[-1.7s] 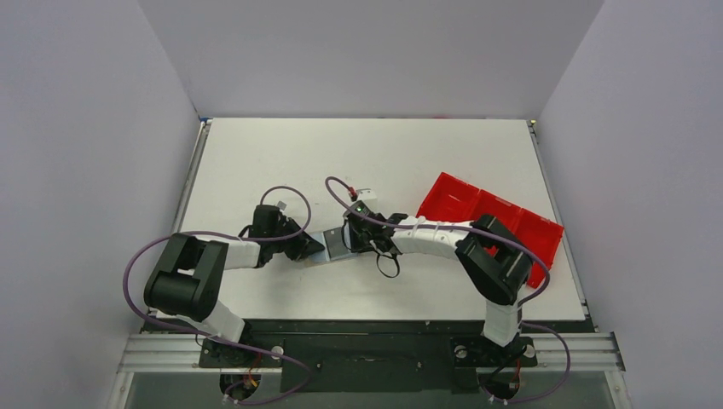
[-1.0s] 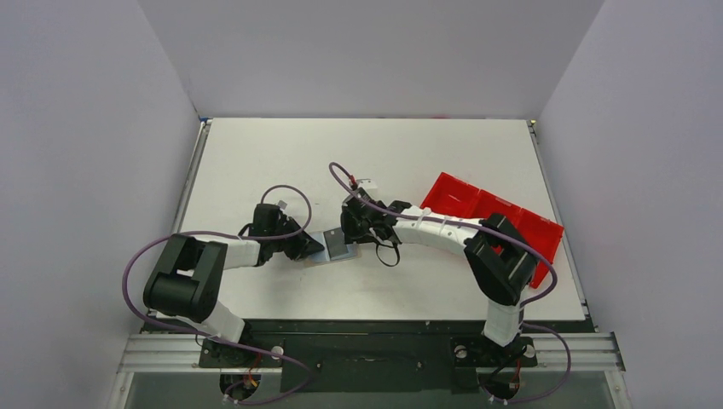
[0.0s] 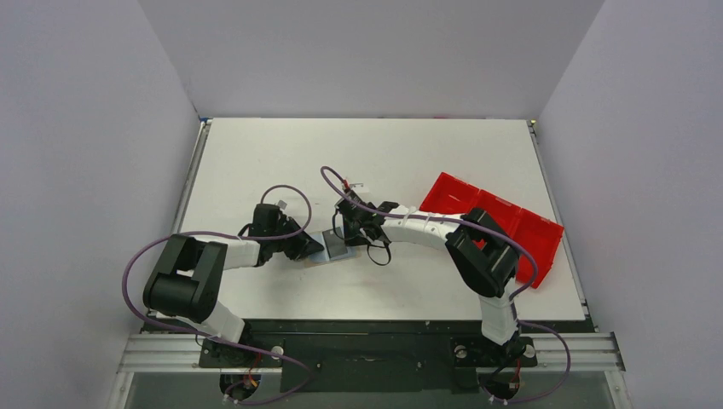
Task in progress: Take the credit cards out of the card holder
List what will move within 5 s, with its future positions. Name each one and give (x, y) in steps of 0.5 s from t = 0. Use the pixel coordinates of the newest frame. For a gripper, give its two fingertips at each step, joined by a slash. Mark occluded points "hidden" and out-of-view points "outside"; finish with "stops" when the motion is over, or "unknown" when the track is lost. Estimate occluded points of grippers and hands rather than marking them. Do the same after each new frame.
black credit card: (334, 243) (333, 242) (331, 242) (331, 243) (341, 242) (348, 242) (349, 242) (349, 242) (349, 242) (344, 243) (342, 243)
robot's right gripper: (347, 242)/(347, 242) (345, 243)/(345, 243) (344, 243)/(344, 243) (344, 243)/(344, 243) (351, 244)/(351, 244) (369, 245)/(369, 245) (372, 246)/(373, 246) (360, 234)/(362, 234) (359, 240)/(359, 240) (354, 242)/(354, 242) (353, 241)/(353, 241)

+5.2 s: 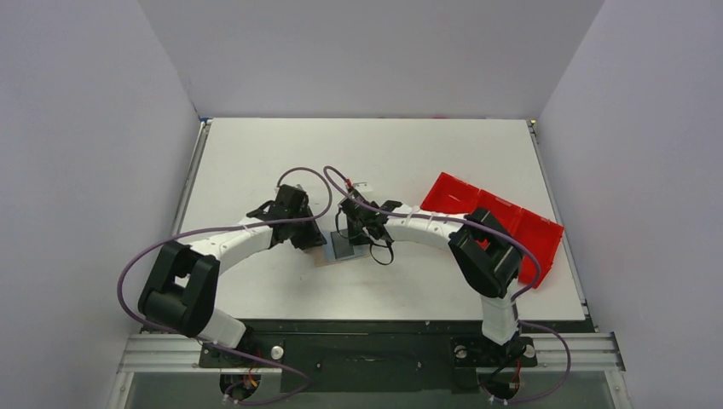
robot's left gripper: (323, 243)/(325, 242) (330, 237)/(332, 236) (330, 226)/(332, 224) (331, 239)/(333, 238) (333, 235)/(334, 234) (333, 235)/(333, 235) (334, 235)/(334, 235) (335, 240)/(336, 240) (336, 241)/(336, 241) (333, 242)/(333, 242) (331, 243)/(331, 243)

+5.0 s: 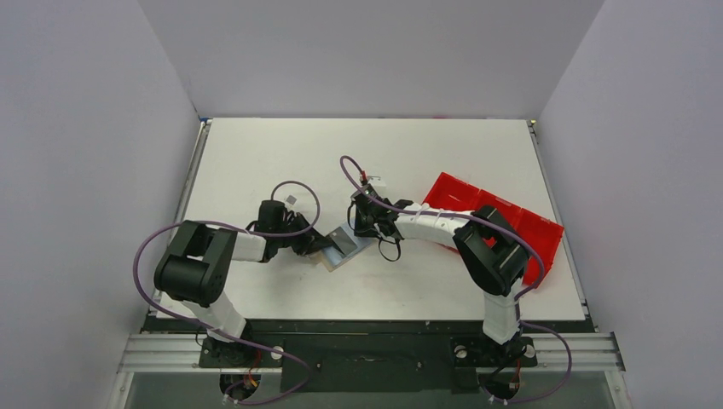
robot's right gripper: (358, 231)/(358, 231) (358, 230)/(358, 230) (357, 231)/(357, 231) (354, 256)/(363, 255) (348, 252)/(358, 251) (339, 252)/(344, 252) (338, 254)/(338, 254) (339, 257)/(339, 257) (345, 257)/(345, 257) (348, 240)/(351, 239) (355, 237)/(356, 237)

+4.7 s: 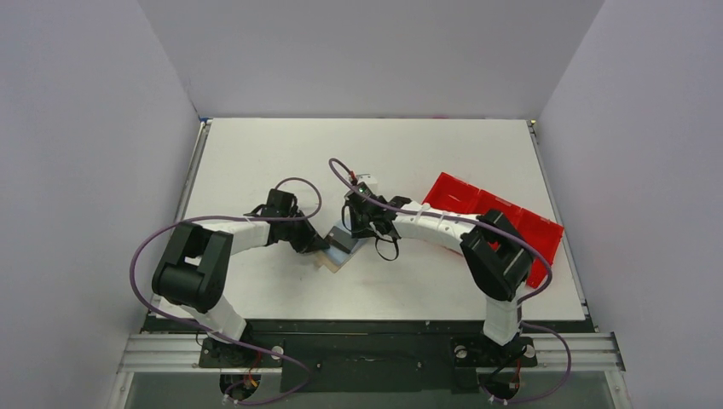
black credit card: (341, 240) (340, 240) (340, 241) (340, 241) (340, 240) (339, 239) (338, 239) (334, 242) (329, 245) (327, 242) (324, 239)
robot's left gripper: (329, 246)/(329, 246) (329, 245)/(329, 245) (329, 243)/(331, 241) (328, 244)/(330, 242) (330, 242)/(331, 240) (330, 238)/(331, 238) (330, 237)/(330, 237) (325, 241)/(325, 241) (318, 242)/(318, 242) (315, 242)/(315, 242) (316, 233)/(316, 233)
robot's right gripper: (353, 233)/(355, 232) (355, 238)/(355, 238) (355, 240)/(355, 240) (355, 240)/(355, 240) (356, 240)/(356, 240) (356, 240)/(356, 240) (357, 238)/(357, 238) (357, 237)/(357, 237) (357, 237)/(357, 237) (357, 236)/(357, 236) (349, 221)/(369, 221)

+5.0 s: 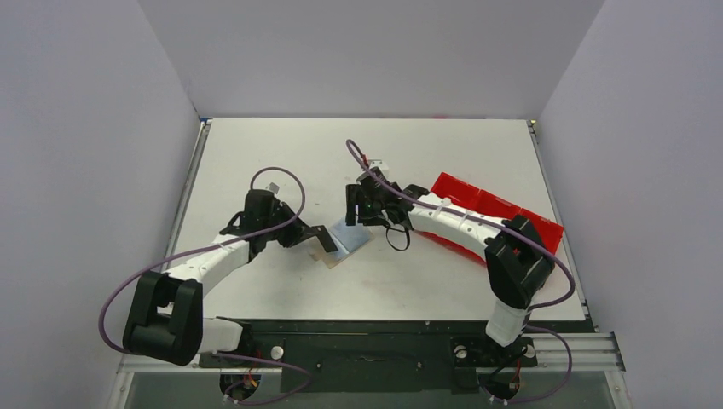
black credit card: (324, 238) (336, 218) (346, 202) (350, 200) (359, 200) (385, 198) hidden hidden hidden hidden hidden
robot's left gripper: (316, 232)/(316, 232) (326, 215)/(326, 215) (334, 195)/(334, 195) (338, 195)/(338, 195) (337, 202)/(341, 198) (328, 209)/(334, 204) (331, 209)/(338, 205) (331, 210)/(338, 205) (331, 210)/(338, 206) (330, 212)/(337, 208) (313, 221)/(321, 216)
robot's right gripper: (348, 219)/(368, 219) (353, 216)/(370, 218) (351, 204)/(359, 206) (356, 204)/(356, 204) (362, 203)/(362, 203) (419, 198)/(419, 198) (455, 212)/(455, 212) (455, 209)/(455, 209) (443, 206)/(456, 212) (429, 198)/(449, 205) (384, 207)/(399, 207)

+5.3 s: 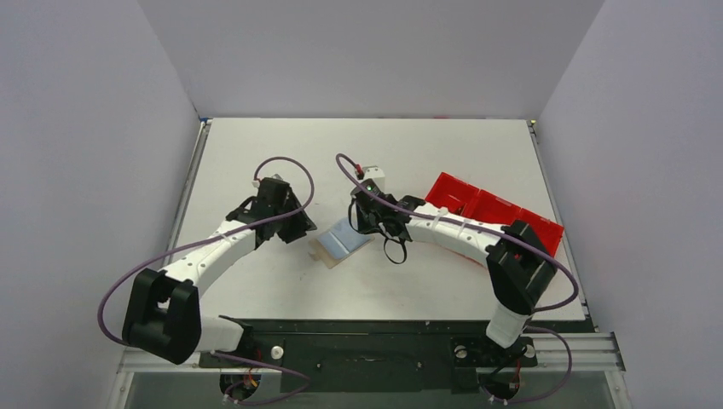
robot's left gripper: (308, 232)/(314, 227) (312, 248)/(312, 248) (314, 253)/(314, 253) (314, 249)/(314, 249) (311, 247)/(311, 247) (310, 247)/(310, 247) (310, 245)/(310, 245) (311, 242)/(311, 242) (323, 220)/(325, 218) (332, 222)/(332, 222) (330, 230)/(330, 230)
robot's right gripper: (360, 223)/(361, 223) (353, 234)/(353, 234) (353, 237)/(353, 237) (347, 244)/(347, 244) (358, 228)/(358, 228) (356, 236)/(356, 236) (343, 244)/(343, 244) (339, 246)/(339, 246) (339, 246)/(339, 246) (339, 245)/(339, 245) (346, 235)/(346, 235)

